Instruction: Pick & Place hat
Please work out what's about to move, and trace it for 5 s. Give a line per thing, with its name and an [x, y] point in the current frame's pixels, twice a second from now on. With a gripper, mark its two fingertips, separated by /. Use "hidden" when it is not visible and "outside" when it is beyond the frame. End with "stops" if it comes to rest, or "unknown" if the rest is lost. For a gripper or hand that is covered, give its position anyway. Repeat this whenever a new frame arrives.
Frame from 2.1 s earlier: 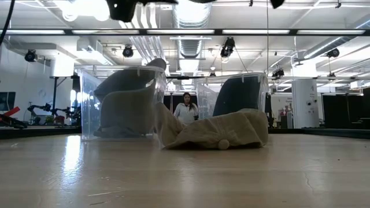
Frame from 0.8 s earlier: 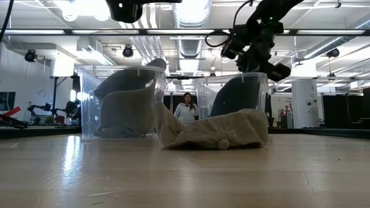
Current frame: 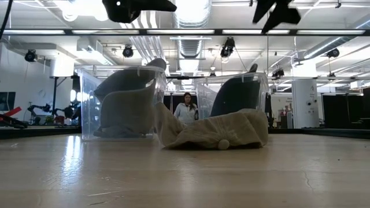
tan baseball cap: [212, 129] [212, 129] [211, 130] [217, 138] [245, 158] [244, 161] [244, 159] [236, 73] [197, 42] [137, 48] [125, 64]
clear plastic bin: [121, 102] [121, 102] [121, 102] [121, 102] [121, 102] [121, 102] [121, 102] [121, 102] [121, 102] [121, 102] [128, 103]
beige baseball cap: [127, 113] [127, 113] [127, 113] [127, 113] [127, 113] hidden hidden [127, 113] [127, 113] [127, 113] [134, 114]
robot's left gripper: [174, 7]/outside [197, 45]/[202, 37] [207, 123]/[216, 127] [218, 151]/[236, 141] [203, 63]/[217, 44] [160, 133]/[170, 125] [185, 132]/[198, 121] [198, 24]/[208, 2] outside outside outside
robot's right gripper: [254, 25]/[261, 35] [298, 20]/[304, 34] [307, 44]/[319, 56] [306, 35]/[316, 50] [317, 63]/[328, 82] [301, 95]/[315, 117] [277, 100]/[295, 131] [250, 73]/[250, 73] outside [160, 22]/[161, 22] [163, 76]/[164, 77]

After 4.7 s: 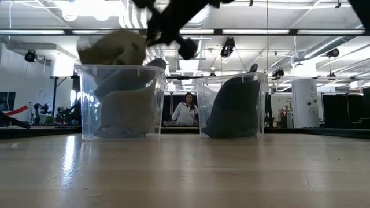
tan baseball cap: [113, 50] [134, 74] [139, 63] [128, 60] [129, 56] [130, 44] [136, 55] [139, 58] stops
clear plastic bin: [121, 102] [133, 103] [135, 99] [131, 98] [133, 98] stops
beige baseball cap: [127, 113] [140, 114] [139, 114] [135, 114] [137, 116] stops
khaki baseball cap: [128, 83] [137, 86] [137, 84] [133, 83] [136, 88] stops
robot's left gripper: outside outside [117, 41]/[122, 40] [121, 77]/[127, 76] [129, 74]/[134, 73] [126, 48]/[130, 47] [121, 45]/[125, 44] [129, 68]/[133, 66] [123, 14]/[123, 5] outside outside
robot's right gripper: [148, 47]/[148, 47] [164, 76]/[167, 77] [160, 53]/[163, 54] [147, 54]/[150, 56] [148, 62]/[151, 64] [154, 36]/[158, 41] [154, 32]/[159, 39] [171, 17]/[175, 25] outside/[196, 3] [252, 22]/[254, 26] outside/[270, 3]

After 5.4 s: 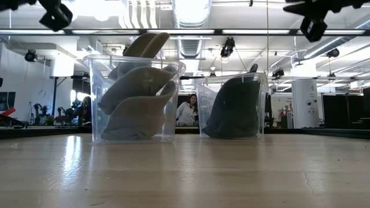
robot's left gripper: outside [90, 15]/[85, 3] [91, 16]/[86, 5] [89, 45]/[84, 39] [86, 54]/[79, 50] [93, 61]/[88, 55] stops
robot's right gripper: [285, 2]/[283, 8] [290, 26]/[289, 32] [292, 47]/[290, 51] [297, 74]/[296, 78] [304, 97]/[303, 100] [307, 103]/[305, 106] [307, 103]/[305, 106] [299, 79]/[297, 83] [301, 45]/[297, 48] [297, 56]/[294, 58] [296, 70]/[293, 72]

